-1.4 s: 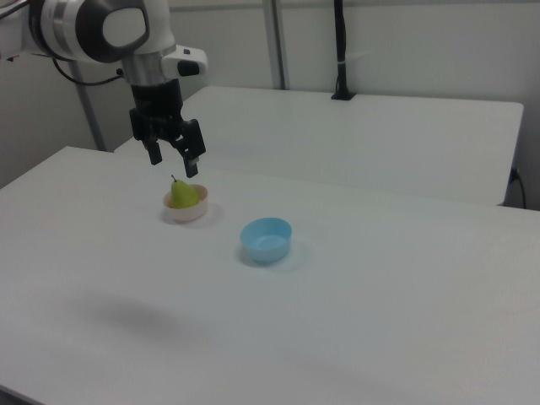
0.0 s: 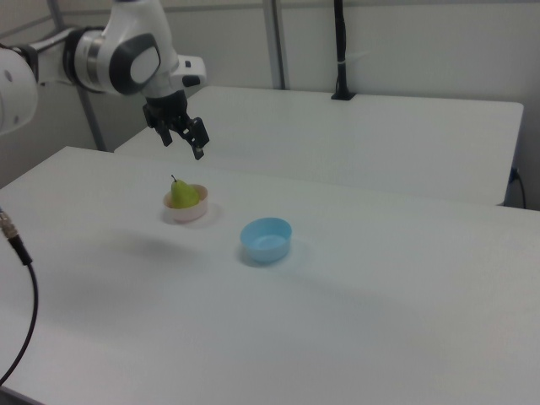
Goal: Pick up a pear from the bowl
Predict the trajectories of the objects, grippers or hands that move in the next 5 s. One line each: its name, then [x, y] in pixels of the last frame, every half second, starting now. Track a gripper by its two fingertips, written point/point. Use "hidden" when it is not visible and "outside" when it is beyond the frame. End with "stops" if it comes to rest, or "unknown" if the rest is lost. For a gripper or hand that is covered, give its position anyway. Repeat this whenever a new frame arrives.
green pear: [184, 195] [184, 195] [184, 195] [184, 195] [184, 194] [182, 191] [183, 195] [191, 226] [198, 257] [198, 262] [198, 263]
gripper: [200, 157]/[171, 145] [190, 176]/[164, 164] [197, 193]/[173, 183] [196, 205]/[174, 199] [195, 205]/[176, 200] [193, 173]/[172, 169] [199, 207]/[174, 206] [209, 249]/[182, 247] [212, 264]/[182, 264] [206, 215]/[169, 213] [197, 179]/[160, 172]

